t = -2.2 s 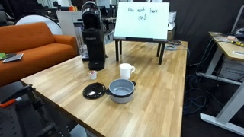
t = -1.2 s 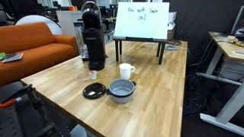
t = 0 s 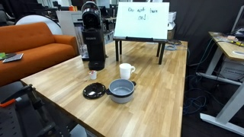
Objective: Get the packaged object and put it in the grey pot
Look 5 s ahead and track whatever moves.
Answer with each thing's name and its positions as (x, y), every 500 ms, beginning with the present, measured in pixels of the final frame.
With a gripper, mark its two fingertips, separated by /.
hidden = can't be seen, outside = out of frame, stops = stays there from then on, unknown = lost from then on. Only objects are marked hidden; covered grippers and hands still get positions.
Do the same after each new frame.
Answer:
gripper: outside outside (91, 0)/(73, 1) outside/(72, 1) outside/(68, 0) (86, 21)/(69, 20) (86, 19)/(68, 18) (91, 20)/(74, 19) (96, 38)/(80, 36) (97, 38)/(81, 35) (100, 38)/(85, 36)

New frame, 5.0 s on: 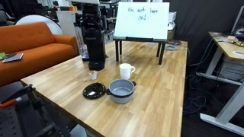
gripper: (100, 38)/(85, 36) (102, 50)/(88, 48) (102, 56)/(88, 54) (103, 54)/(89, 53) (101, 61)/(87, 60) (102, 65)/(89, 64) (102, 67)/(90, 65) (101, 70)/(89, 68) (101, 71)/(88, 68) (99, 73)/(87, 71) (99, 74)/(87, 71)

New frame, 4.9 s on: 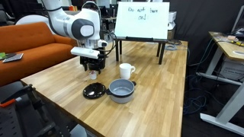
small white coffee pod: (93, 75) (93, 75) (93, 75) (93, 75) (93, 75) (93, 75) (95, 73) (101, 69) (106, 66) (108, 66) (109, 67)
gripper: (99, 74)/(87, 71) (100, 75)/(87, 72) (100, 76)/(88, 73) (100, 76)/(88, 73) (99, 77)/(87, 74) (97, 77)/(90, 75) (99, 75)/(92, 73) (105, 71)/(98, 70) (112, 66)/(105, 64) (112, 70)/(105, 67) (113, 69)/(107, 66)

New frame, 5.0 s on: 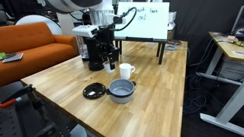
small white coffee pod: (109, 67) (110, 66) (110, 66) (112, 67) (116, 74) (119, 79) (118, 86) (116, 88) stops
gripper: (113, 69)/(107, 66) (114, 67)/(109, 64) (114, 67)/(109, 64) (115, 70)/(111, 66) (121, 79)/(117, 73) (121, 83)/(118, 78) (121, 90)/(117, 84) (123, 89)/(117, 80) (121, 88)/(113, 78) (97, 84)/(88, 75) (95, 83)/(86, 74)

